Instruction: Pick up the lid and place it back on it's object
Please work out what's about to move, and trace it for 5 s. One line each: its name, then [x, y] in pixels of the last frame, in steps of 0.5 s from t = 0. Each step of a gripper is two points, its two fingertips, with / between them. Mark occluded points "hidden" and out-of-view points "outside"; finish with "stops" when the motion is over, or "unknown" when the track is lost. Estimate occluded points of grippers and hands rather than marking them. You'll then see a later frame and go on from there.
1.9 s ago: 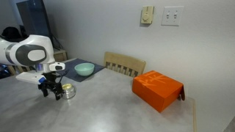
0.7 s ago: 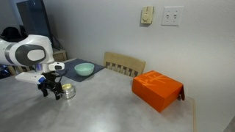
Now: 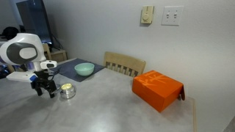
round silver lid: [55, 88] [55, 88] [55, 88] [55, 88] [55, 88] [55, 88] [55, 88] [55, 88] [55, 88] [54, 88] [51, 85]
gripper: [52, 97]/[41, 95] [51, 93]/[39, 92] [58, 85]/[47, 85] [58, 84]/[47, 82] [58, 85]/[48, 83] [58, 85]/[48, 82] [60, 88]/[51, 84] [60, 92]/[51, 88] [60, 91]/[51, 87] [57, 89]/[50, 87] [56, 88]/[49, 87]

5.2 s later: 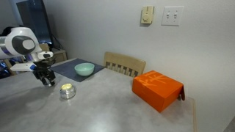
round silver lid: [49, 84] [45, 71] [44, 63] [46, 63] [49, 68] [50, 68] [53, 68] [54, 71] [60, 78] [62, 82] [65, 87]
gripper: [53, 85]/[46, 84] [49, 72]/[43, 72] [44, 64]/[40, 64] [49, 65]/[44, 64] [51, 69]/[44, 68] [51, 71]/[47, 68] [53, 70]/[51, 64] [53, 76]/[54, 68] [59, 84]/[58, 77] [63, 86]/[60, 80] [65, 90]/[63, 84]

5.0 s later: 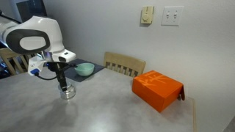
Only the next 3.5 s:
gripper: [65, 90]/[63, 84] [66, 91]/[63, 85] [67, 87]/[64, 82] [68, 88]/[65, 82] [66, 91]/[64, 85] [66, 92]/[63, 85] [64, 86]/[61, 79] [61, 79]/[58, 73]

